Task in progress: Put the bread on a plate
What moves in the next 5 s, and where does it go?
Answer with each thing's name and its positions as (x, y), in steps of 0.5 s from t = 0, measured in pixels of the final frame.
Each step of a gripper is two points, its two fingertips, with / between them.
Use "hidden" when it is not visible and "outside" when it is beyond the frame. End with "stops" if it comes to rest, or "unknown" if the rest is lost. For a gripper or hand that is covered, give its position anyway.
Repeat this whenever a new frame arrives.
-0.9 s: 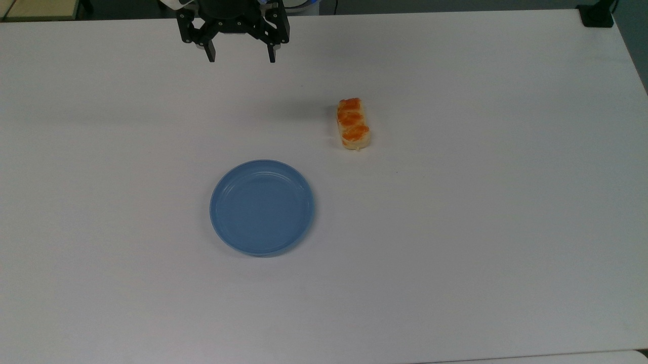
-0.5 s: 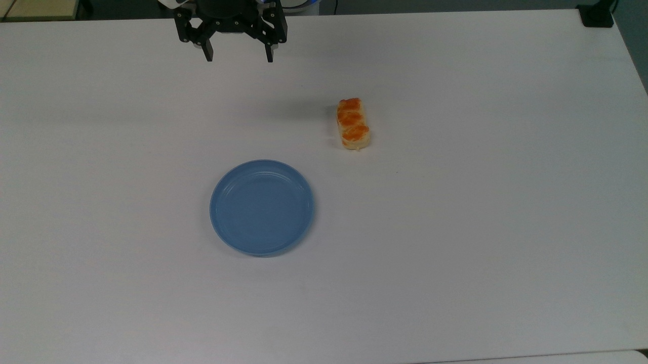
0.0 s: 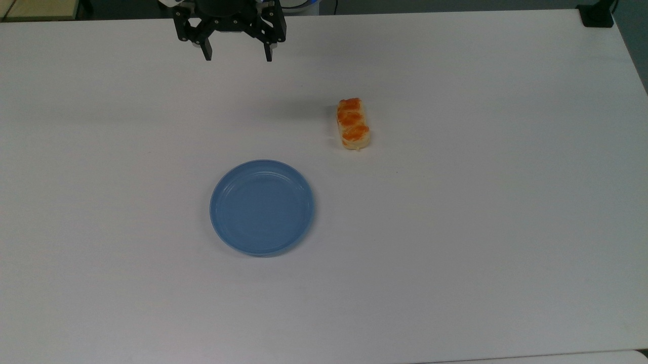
golden bread roll: (353, 124) (353, 124) (353, 124) (353, 124) (353, 124) (353, 124) (353, 124) (356, 125) (326, 130) (282, 148) (261, 178)
gripper: (213, 58)/(267, 58) (213, 57)/(266, 57) (231, 62)/(284, 61) (297, 86)/(346, 83) (328, 100)/(372, 93) (339, 116)/(378, 108) (335, 126)/(373, 119) (345, 127)/(362, 124) (325, 128)/(344, 125) (275, 137)/(299, 135) (243, 173)/(269, 172)

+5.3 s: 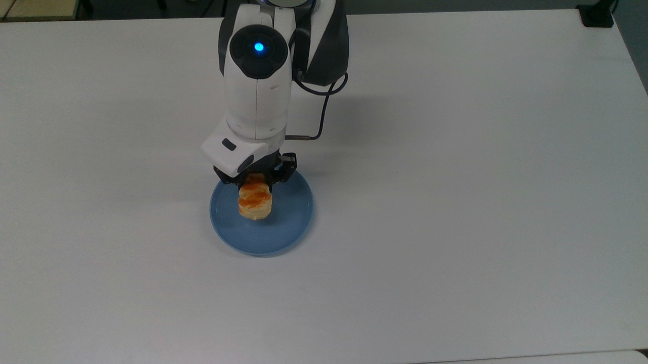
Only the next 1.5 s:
golden bread roll: (255, 195) (255, 207) stops
gripper: (244, 187)/(269, 186) (236, 193)/(281, 192) (226, 165)/(276, 169) (220, 48)/(276, 51)

